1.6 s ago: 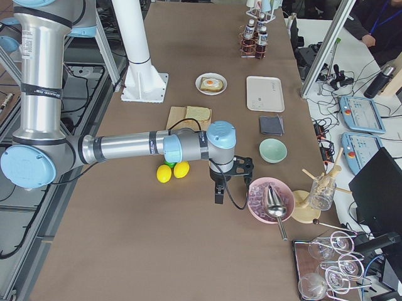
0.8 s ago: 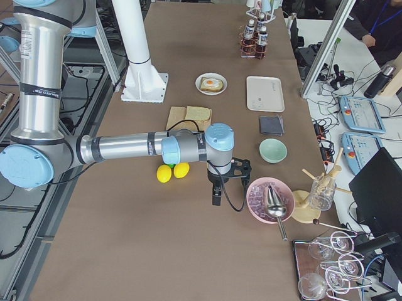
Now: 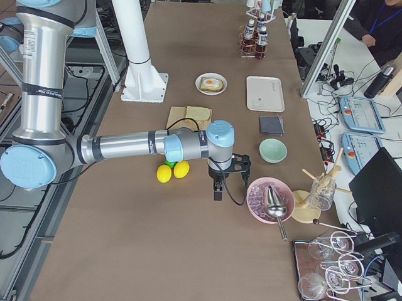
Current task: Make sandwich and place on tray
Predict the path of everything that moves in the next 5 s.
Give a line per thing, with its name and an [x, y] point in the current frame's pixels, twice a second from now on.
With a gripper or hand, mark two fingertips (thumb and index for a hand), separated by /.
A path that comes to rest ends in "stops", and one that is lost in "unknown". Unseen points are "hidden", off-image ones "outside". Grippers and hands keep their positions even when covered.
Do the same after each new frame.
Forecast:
robot's left gripper: outside outside outside outside/[232, 0] outside/[231, 1] stops
robot's right gripper: [219, 179]/[218, 199] [224, 171]/[225, 191] [228, 162]/[230, 181] [231, 146]/[235, 163] [226, 115]/[226, 131] [212, 106]/[210, 119] [206, 104]/[203, 117] [200, 109]/[198, 119] [199, 112]/[197, 122] [198, 117]/[197, 122] [198, 118]/[197, 120]

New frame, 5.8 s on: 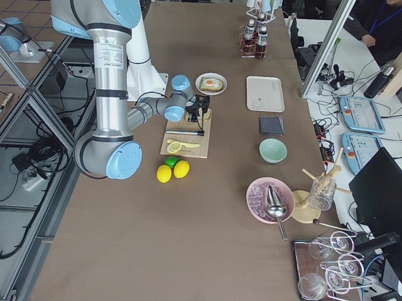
plain bread slice: [198, 114] [198, 112] [198, 109] [199, 103] [202, 89] [206, 77] [209, 73] [211, 70] [211, 72] [212, 75] [211, 77]
robot's right gripper: [198, 116]/[197, 122] [198, 117]/[197, 122] [198, 116]/[198, 116] [198, 105]/[198, 105] [204, 92]/[204, 92] [209, 76]/[208, 76] [210, 67]/[210, 67] [211, 69]/[211, 69] [212, 71]/[212, 71] [211, 74]/[211, 74] [210, 75]/[210, 76]

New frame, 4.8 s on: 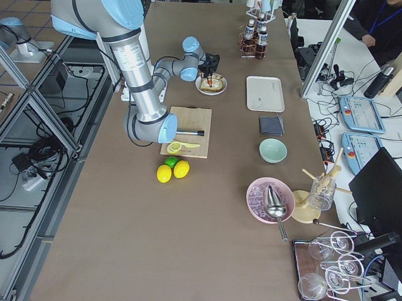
robot's left gripper: outside/[230, 4] outside/[229, 4] outside/[229, 4] [233, 0]/[229, 5] [233, 1]/[230, 5] [233, 1]/[230, 5] [233, 1]/[230, 5] [233, 1]/[230, 5] [232, 3]/[231, 7] [223, 10]/[224, 12] [218, 23]/[219, 25]
robot's right gripper: [210, 75]/[210, 75] [210, 78]/[210, 78] [211, 79]/[211, 79] [212, 82]/[212, 82] [211, 85]/[211, 85] [211, 84]/[209, 89] [213, 76]/[210, 88] [222, 78]/[219, 91] [233, 97]/[231, 109] [234, 129]/[236, 143] [229, 163]/[234, 180]

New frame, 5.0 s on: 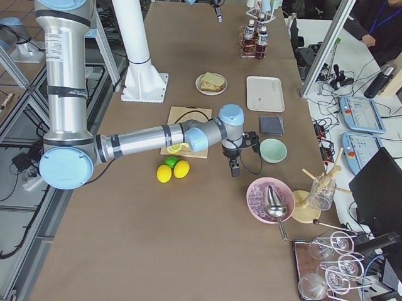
plain bread slice: [213, 80] [213, 80] [213, 80] [213, 80] [213, 80] [213, 80] [213, 80] [218, 78] [225, 74] [241, 76] [257, 78]
round white plate: [211, 84] [211, 84] [211, 84] [211, 84] [211, 84] [211, 84] [212, 85] [216, 82] [223, 78] [239, 80] [254, 82]
bread slice with fried egg: [212, 85] [212, 85] [212, 85] [212, 85] [212, 85] [212, 85] [212, 85] [216, 83] [223, 79] [239, 81] [254, 84]
robot's left gripper: [218, 22]/[219, 24] [216, 43]/[218, 47] [209, 60]/[210, 65] [207, 68]/[208, 73] [209, 71]/[209, 74] [209, 74]/[210, 76] [210, 76]/[210, 76] [212, 75]/[212, 75] [220, 70]/[220, 70] [235, 67]/[236, 67] [250, 71]/[251, 71]
robot's right gripper: [230, 160]/[234, 177] [226, 188]/[230, 209] [218, 207]/[220, 230] [218, 214]/[219, 238] [218, 214]/[220, 238] [218, 214]/[220, 239] [218, 214]/[219, 238] [218, 214]/[219, 238] [217, 214]/[219, 238] [215, 213]/[217, 237] [213, 211]/[216, 235]

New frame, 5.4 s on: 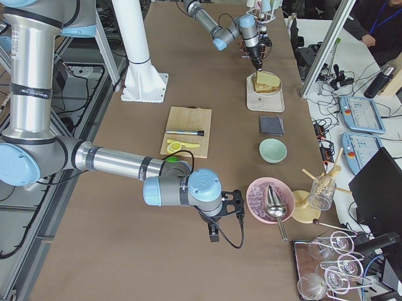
plain bread slice: [268, 80] [272, 84] [271, 86] [271, 88] stops
round white plate: [266, 84] [269, 88] [268, 90] [267, 92] stops
bread slice with fried egg: [266, 85] [269, 90] [268, 91] stops
green-handled tool: hidden hidden hidden hidden hidden hidden hidden hidden [373, 16] [381, 32] [387, 42]
human hand: [374, 41]/[373, 46] [374, 41]/[373, 46] [374, 41]/[373, 46] [375, 39]/[374, 44] [369, 39]/[368, 43] [357, 39]/[355, 43] [345, 40]/[341, 43] [358, 28]/[357, 32] [376, 14]/[378, 19] [389, 27]/[389, 32] [398, 36]/[396, 41]
robot's left gripper: [257, 75]/[258, 75] [261, 79]/[261, 80] [261, 81]/[261, 81] [258, 75]/[261, 78] [243, 53]/[246, 58] [223, 29]/[224, 35] [227, 0]/[224, 7] outside outside outside outside
robot's right gripper: [213, 211]/[216, 235] [214, 210]/[216, 234] [213, 210]/[216, 234] [212, 211]/[215, 235] [212, 212]/[214, 236] [212, 212]/[214, 236] [209, 215]/[211, 239] [204, 220]/[206, 245] [201, 225]/[201, 251] [206, 212]/[205, 237] [210, 196]/[207, 219]

